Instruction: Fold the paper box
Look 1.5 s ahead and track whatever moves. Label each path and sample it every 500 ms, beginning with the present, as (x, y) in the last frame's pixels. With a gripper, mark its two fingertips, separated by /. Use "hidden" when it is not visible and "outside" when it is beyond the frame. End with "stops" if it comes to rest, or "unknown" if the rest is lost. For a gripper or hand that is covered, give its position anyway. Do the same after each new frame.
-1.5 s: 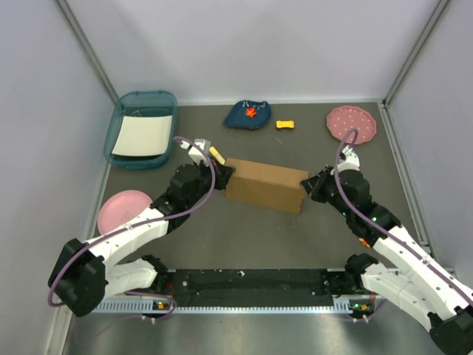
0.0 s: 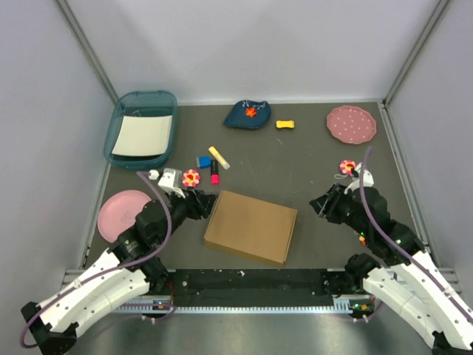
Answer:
brown cardboard box: (251, 228) (253, 224) (259, 212) (264, 202)
robot's left gripper: (204, 191)/(216, 194) (205, 216)/(220, 217) (220, 210)/(231, 209) (221, 194)/(232, 192)
robot's right gripper: (311, 201)/(319, 203) (289, 224)/(303, 229) (288, 212)/(300, 217) (291, 183)/(303, 188)

